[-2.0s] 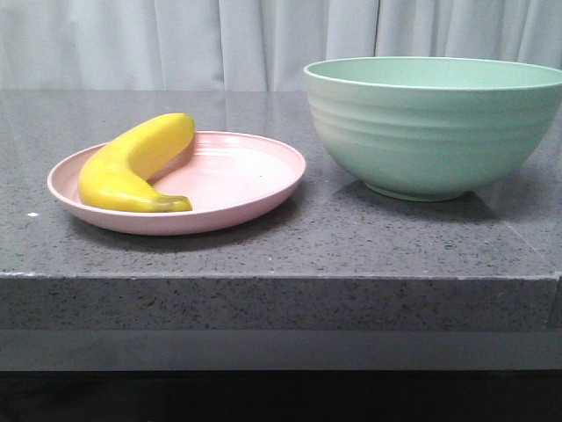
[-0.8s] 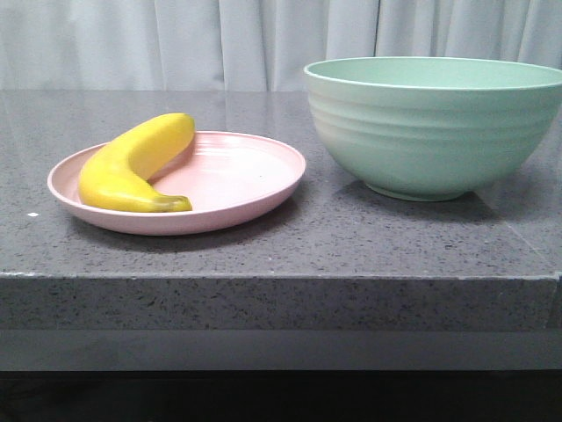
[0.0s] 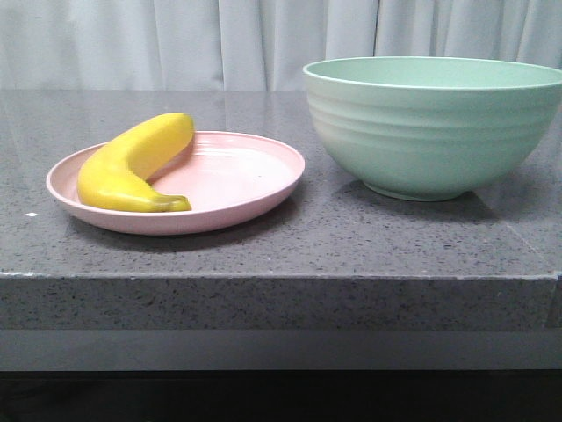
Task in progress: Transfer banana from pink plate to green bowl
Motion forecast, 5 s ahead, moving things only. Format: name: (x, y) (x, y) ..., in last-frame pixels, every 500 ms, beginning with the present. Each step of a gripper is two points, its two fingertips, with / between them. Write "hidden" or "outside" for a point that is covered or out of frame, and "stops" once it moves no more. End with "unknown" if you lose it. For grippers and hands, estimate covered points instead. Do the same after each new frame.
yellow banana: (135, 163) (135, 163) (135, 163) (135, 163) (136, 164) (137, 165) (152, 102) (184, 0) (274, 0) (313, 0) (315, 0)
robot's left gripper: outside outside outside outside/(37, 102) (68, 158)/(135, 163) (88, 184)/(150, 190) (125, 160)/(158, 162) outside outside outside outside

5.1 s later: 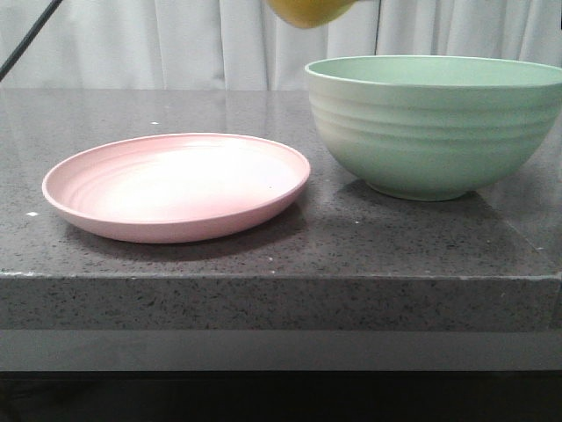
yellow banana: (316, 0) (338, 2) (413, 34) (408, 90) (403, 98) (399, 101) stops
robot's right gripper: outside outside outside (399, 22)/(430, 25) (394, 24)/(433, 28) outside outside outside outside outside outside

